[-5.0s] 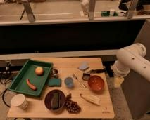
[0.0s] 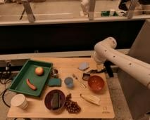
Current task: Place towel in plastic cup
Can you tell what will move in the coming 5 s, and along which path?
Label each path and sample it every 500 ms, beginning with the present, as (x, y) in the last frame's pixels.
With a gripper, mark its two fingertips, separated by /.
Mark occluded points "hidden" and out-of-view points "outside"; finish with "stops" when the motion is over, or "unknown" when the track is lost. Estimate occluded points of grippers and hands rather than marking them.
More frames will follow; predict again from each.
robot's right gripper: (99, 71)/(92, 57) (97, 70)/(90, 58) (95, 70)/(88, 58) (94, 70)/(87, 58) (93, 70)/(86, 59) (92, 71)/(85, 59) (92, 71)/(84, 60) (91, 71)/(83, 60) (91, 71)/(83, 61) (91, 70)/(81, 61) (91, 69)/(79, 63)

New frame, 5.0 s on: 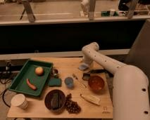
robot's right gripper: (91, 69)/(79, 63) (90, 70)/(78, 65) (88, 70)/(78, 66) (84, 68)/(81, 67) (83, 68)/(82, 68) (83, 67)/(82, 67) (84, 67)/(83, 67) (83, 66)/(83, 66) (83, 67)/(82, 67) (82, 68)/(81, 67) (80, 69)/(80, 69)

